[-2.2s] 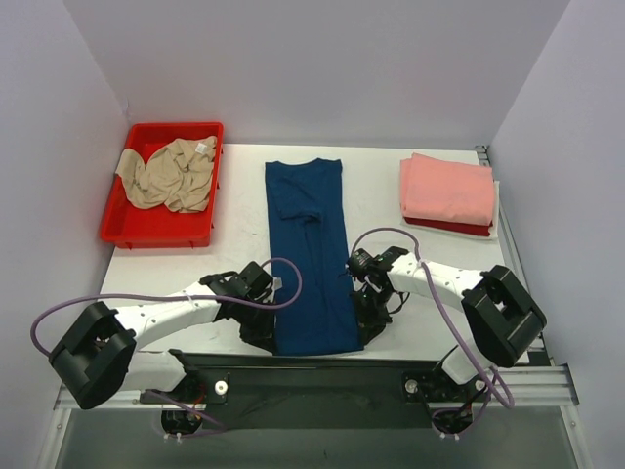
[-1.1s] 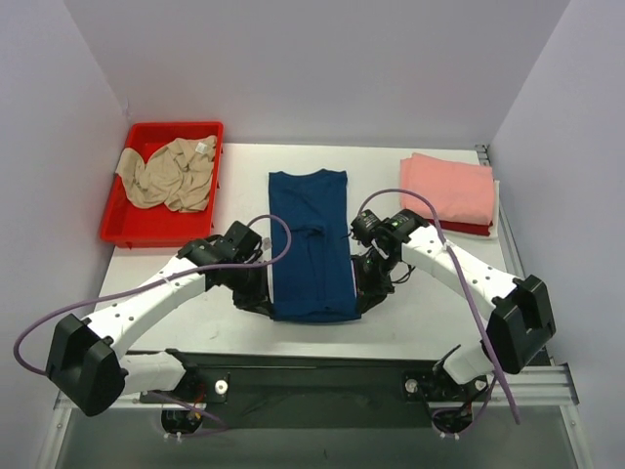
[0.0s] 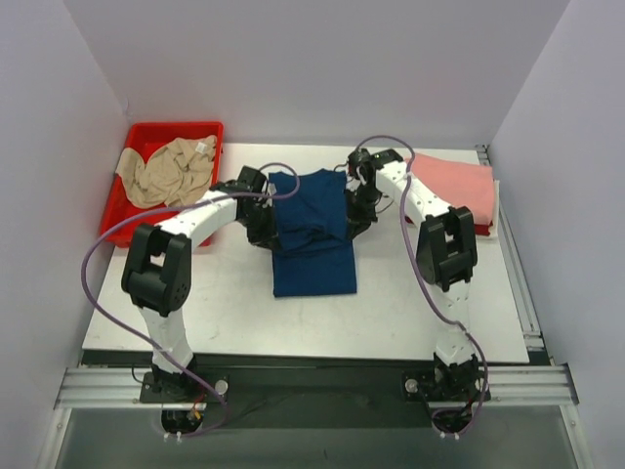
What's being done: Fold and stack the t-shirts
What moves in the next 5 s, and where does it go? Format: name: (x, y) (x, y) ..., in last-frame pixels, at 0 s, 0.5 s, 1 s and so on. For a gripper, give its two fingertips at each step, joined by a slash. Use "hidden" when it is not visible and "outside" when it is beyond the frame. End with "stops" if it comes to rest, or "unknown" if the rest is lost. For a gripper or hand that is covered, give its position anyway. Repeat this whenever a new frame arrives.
robot's left gripper: (280, 250)/(280, 250) (275, 239)/(276, 239) (262, 234)/(278, 230) (301, 256)/(314, 259) (313, 270)/(325, 275) (308, 278)/(320, 284) (301, 285)/(314, 292) (264, 237)/(283, 238) (284, 266)/(298, 266) (289, 263)/(303, 262) (285, 238)/(298, 235)
robot's right gripper: (348, 238)/(351, 239) (343, 231)/(346, 232) (336, 223)/(354, 226) (317, 248)/(336, 249) (309, 249)/(327, 252) (305, 221)/(322, 226) (322, 195)/(337, 203) (342, 230)/(360, 236) (317, 269)/(334, 273) (320, 279)/(336, 283) (322, 283)/(338, 286)

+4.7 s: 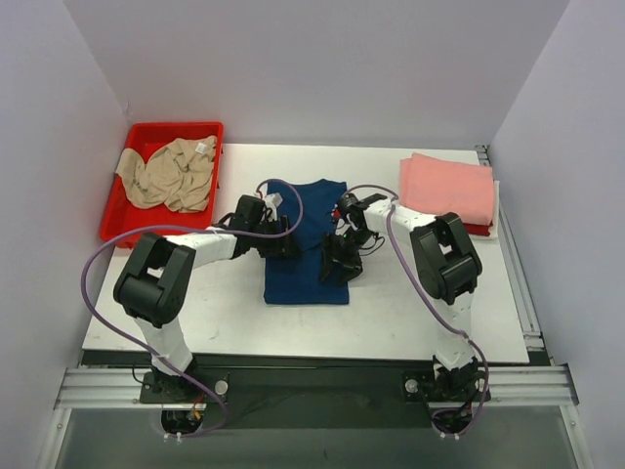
blue t-shirt with cartoon print: (307, 243) (308, 244) (309, 245) (310, 245) (309, 245) (309, 245) (309, 246) (308, 248) (310, 260) (313, 275) (313, 269)
robot's left gripper: (286, 253)/(300, 251) (287, 226)/(300, 222) (266, 222)/(283, 222) (262, 300)/(278, 301) (263, 300)/(279, 301) (269, 303)/(280, 302) (277, 303)/(277, 303) (271, 295)/(271, 295) (264, 300)/(264, 300) (268, 285)/(268, 285) (268, 265)/(268, 265)
robot's right gripper: (321, 281)/(337, 285) (322, 283)/(339, 287) (334, 287)/(352, 288) (349, 298)/(362, 299) (348, 304)/(359, 304) (349, 307)/(353, 307) (350, 307)/(352, 307) (353, 294)/(356, 294) (366, 294)/(369, 295) (367, 265)/(371, 265) (360, 237)/(363, 238)

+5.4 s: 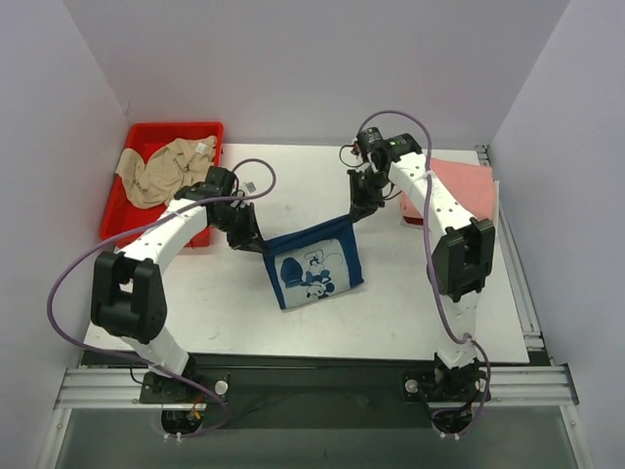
blue t-shirt with cartoon print: (313, 263) (312, 262) (310, 263) (310, 263) (310, 263) (310, 263) (312, 265) (326, 254) (357, 220) (389, 188) (416, 171)
robot's left gripper: (267, 251)/(267, 251) (264, 249)/(264, 249) (246, 234)/(265, 227) (254, 267)/(272, 260) (263, 275)/(271, 271) (272, 275)/(272, 275) (273, 275)/(274, 275) (271, 272)/(279, 268) (260, 271)/(269, 267) (259, 280)/(267, 276) (259, 280)/(268, 276)
robot's right gripper: (352, 220)/(355, 220) (346, 221)/(348, 221) (333, 205)/(358, 207) (337, 233)/(364, 236) (341, 241)/(365, 246) (332, 240)/(352, 245) (319, 254)/(330, 256) (329, 254)/(332, 254) (370, 204)/(374, 205) (393, 176)/(397, 177) (423, 156)/(427, 157)

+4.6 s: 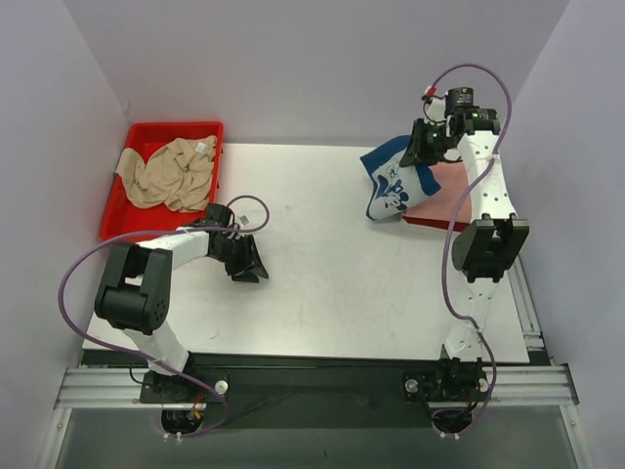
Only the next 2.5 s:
blue t-shirt with cartoon print: (398, 178) (422, 168) (430, 176) (436, 183) (439, 185) (441, 186)
robot's left gripper: (259, 280)/(267, 276) (259, 280)/(268, 276) (259, 280)/(267, 276) (255, 283)/(264, 279) (254, 273)/(263, 269) (255, 255)/(264, 252)
robot's right gripper: (401, 165)/(405, 166) (428, 156)/(432, 157) (442, 163)/(446, 164) (452, 179)/(456, 180) (453, 178)/(484, 186) (450, 174)/(488, 183)

